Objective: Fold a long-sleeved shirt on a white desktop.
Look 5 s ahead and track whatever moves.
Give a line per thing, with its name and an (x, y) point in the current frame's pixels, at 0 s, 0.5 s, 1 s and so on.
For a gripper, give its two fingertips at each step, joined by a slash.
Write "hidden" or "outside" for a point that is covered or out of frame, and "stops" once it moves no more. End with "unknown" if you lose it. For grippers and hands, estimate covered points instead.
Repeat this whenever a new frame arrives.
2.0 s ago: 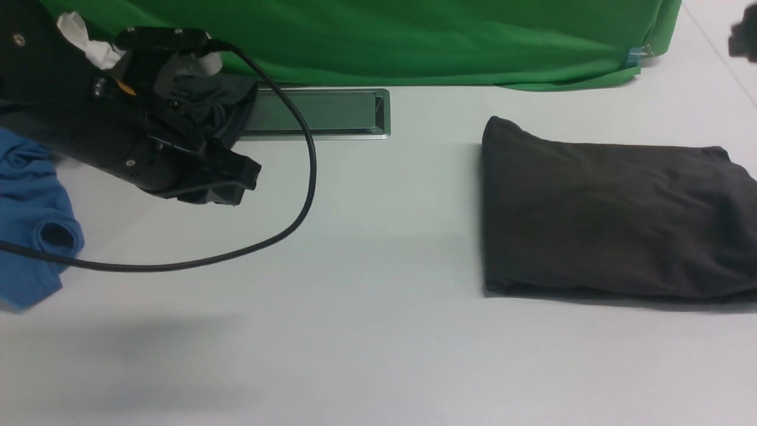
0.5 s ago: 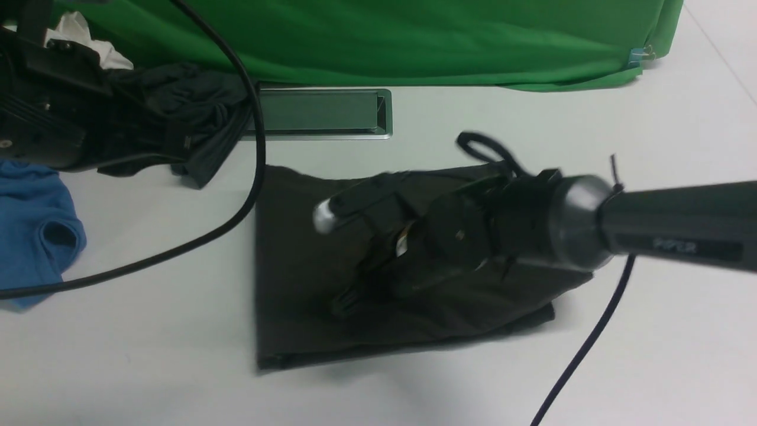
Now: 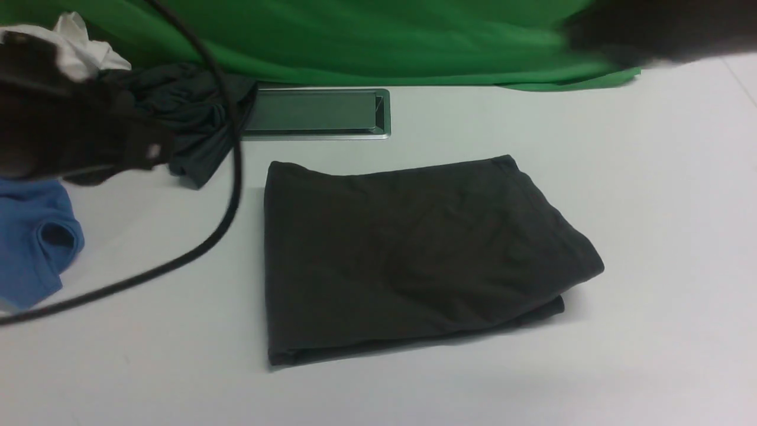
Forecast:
robot's left gripper: (147, 143)/(158, 146) outside/(1, 381) outside/(7, 396) outside (31, 334)/(49, 339) (75, 366)/(91, 369) (64, 358)/(83, 363) (1, 356)/(24, 356) stops
robot's right gripper: (581, 32)/(603, 28) outside outside outside outside outside outside outside outside outside outside

